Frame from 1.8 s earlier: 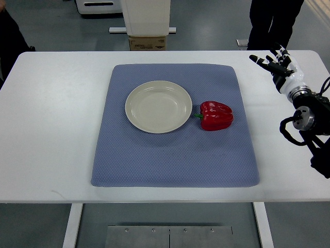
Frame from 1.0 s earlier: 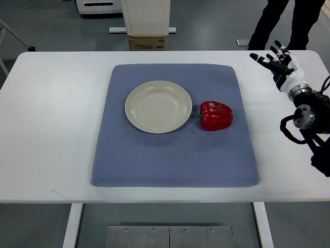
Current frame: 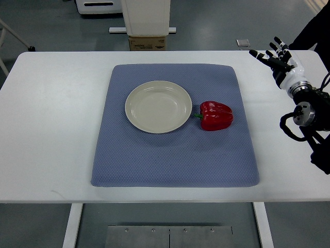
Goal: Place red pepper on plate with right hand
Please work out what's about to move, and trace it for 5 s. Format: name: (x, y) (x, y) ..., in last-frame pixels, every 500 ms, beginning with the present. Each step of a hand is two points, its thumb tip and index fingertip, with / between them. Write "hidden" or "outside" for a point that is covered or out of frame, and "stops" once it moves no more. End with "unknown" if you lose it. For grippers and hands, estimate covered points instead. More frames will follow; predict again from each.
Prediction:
right robot hand: (250, 51)/(275, 37) (240, 53)/(265, 38) (231, 55)/(256, 38) (226, 54)/(250, 33) (221, 59)/(238, 32) (210, 76)/(218, 37) (207, 95)/(204, 51) (208, 115)/(195, 71) (210, 126)/(192, 84) (213, 132)/(195, 92) (213, 131)/(196, 97)

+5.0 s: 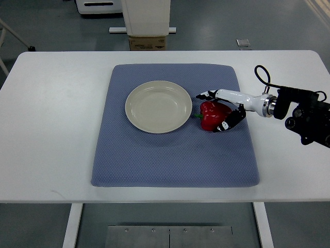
red bell pepper: (216, 116) (215, 116) (204, 106) (192, 97) (170, 95) (156, 98) (158, 99) (161, 102) (162, 103) stops
right robot hand: (213, 131)/(196, 97) (214, 131)/(198, 102) (202, 121)/(188, 93) (190, 111)/(177, 83) (168, 109)/(157, 81) (153, 110)/(147, 82) (154, 111)/(151, 83) (154, 110)/(151, 75) (151, 104)/(148, 60) (184, 72)/(195, 33) (216, 62)/(238, 37)

